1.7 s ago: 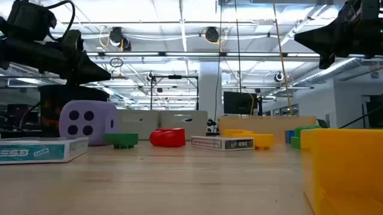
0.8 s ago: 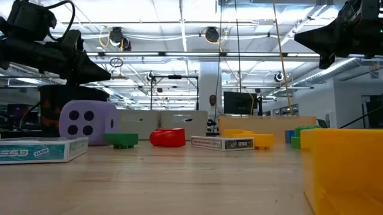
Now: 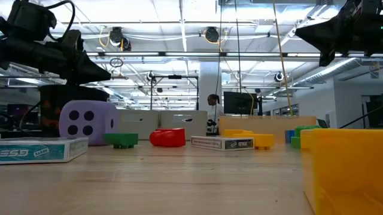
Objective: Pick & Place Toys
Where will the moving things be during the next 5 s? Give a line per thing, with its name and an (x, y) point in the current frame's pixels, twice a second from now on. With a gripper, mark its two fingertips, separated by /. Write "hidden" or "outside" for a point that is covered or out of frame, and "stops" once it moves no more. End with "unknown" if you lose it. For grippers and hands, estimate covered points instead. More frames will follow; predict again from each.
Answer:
robot's left gripper: (113, 78)/(113, 77) (116, 53)/(116, 50) outside outside outside outside (167, 4)/outside (164, 12)/outside stops
robot's right gripper: (294, 46)/(294, 46) outside outside outside (259, 6)/(267, 16) (248, 11)/(259, 25) (261, 82)/(284, 85) (276, 104)/(300, 101) (286, 125)/(313, 124) (282, 130)/(308, 131) (283, 130)/(308, 131)

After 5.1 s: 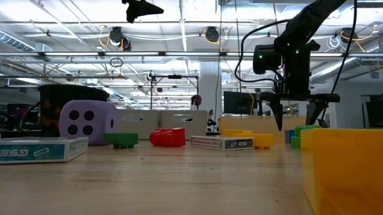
blue toy block: (290, 137) (293, 136) (295, 136) hidden (287, 130) (268, 106) (250, 81) (242, 54) (234, 26) (227, 4) hidden
robot's left gripper: (164, 12)/outside (164, 12)/outside (164, 12)/outside (164, 12)/outside (164, 12)/outside (164, 12)/outside (165, 12)/outside (167, 12)/outside (172, 14)/outside (189, 9)/outside outside
robot's right gripper: (283, 131)/(308, 131) (290, 138)/(315, 139) (293, 138)/(307, 139) (293, 138)/(305, 139) (285, 137)/(296, 138) (258, 116)/(268, 120) (238, 72)/(244, 80) (224, 37)/(226, 46) (220, 17)/(222, 27) outside/(221, 0) outside

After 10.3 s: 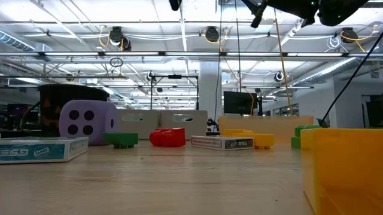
blue toy block: hidden (206, 2) (209, 7) (211, 6) (212, 0) (212, 0) (212, 0) (212, 0) hidden (213, 14) (199, 33)
robot's left gripper: outside outside (203, 7)/(203, 7) outside outside outside outside (205, 3)/outside (187, 15)/(185, 1) (171, 2)/outside outside
robot's right gripper: outside outside outside outside/(214, 2) (207, 3)/(214, 5) outside/(212, 1) outside/(212, 0) outside outside/(220, 3) (210, 12)/(214, 17) (196, 35)/(200, 39)

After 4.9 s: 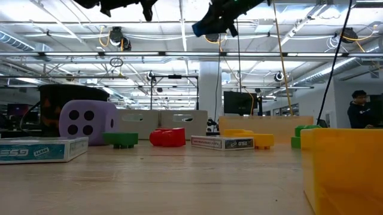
blue toy block: (201, 28) (192, 52) (192, 84) (195, 103) (198, 113) (197, 121) stops
gray bin with handle slot: (184, 125) (184, 125) (184, 125) (184, 125) (186, 125) (190, 125) (190, 125) (190, 125) (194, 125) stops
robot's right gripper: (197, 29)/(201, 34) (189, 52)/(193, 56) (188, 86)/(192, 90) (197, 100)/(200, 103) (203, 115)/(205, 117) (208, 120)/(210, 121) (209, 120)/(210, 121) (205, 120)/(206, 120) (208, 126)/(209, 126) (206, 125)/(208, 125) (205, 122)/(208, 123)

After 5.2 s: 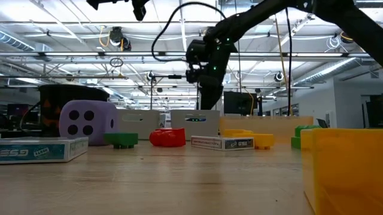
robot's left gripper: outside outside outside outside (139, 11)/outside (127, 48)/(127, 34) (117, 56)/(117, 42) (118, 57)/(118, 43) (120, 57)/(122, 44) stops
robot's right gripper: (203, 111)/(205, 112) (182, 62)/(189, 67) (184, 16)/(190, 27) (204, 5)/(206, 20) (203, 6)/(204, 23) (199, 21)/(205, 33) (212, 44)/(219, 53) (236, 68)/(248, 75) (285, 85)/(300, 86) (307, 105)/(325, 103) (307, 119)/(333, 119)

